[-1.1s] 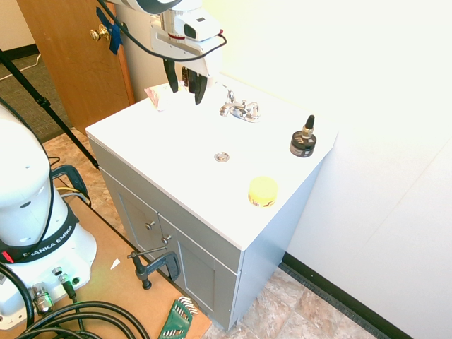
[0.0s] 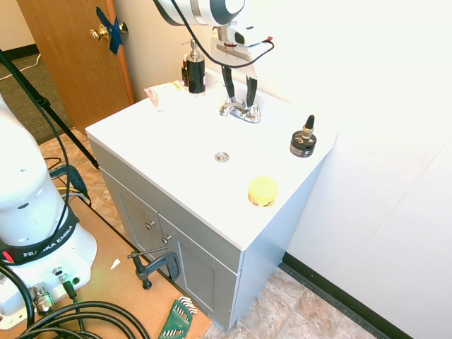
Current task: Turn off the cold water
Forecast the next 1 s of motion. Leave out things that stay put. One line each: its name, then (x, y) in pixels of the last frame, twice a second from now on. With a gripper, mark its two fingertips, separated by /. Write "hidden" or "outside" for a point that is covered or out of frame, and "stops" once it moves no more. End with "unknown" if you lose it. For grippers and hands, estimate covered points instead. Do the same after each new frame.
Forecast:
gripper: (250, 101)/(233, 93) (259, 119)/(243, 110) (273, 114)/(257, 106)

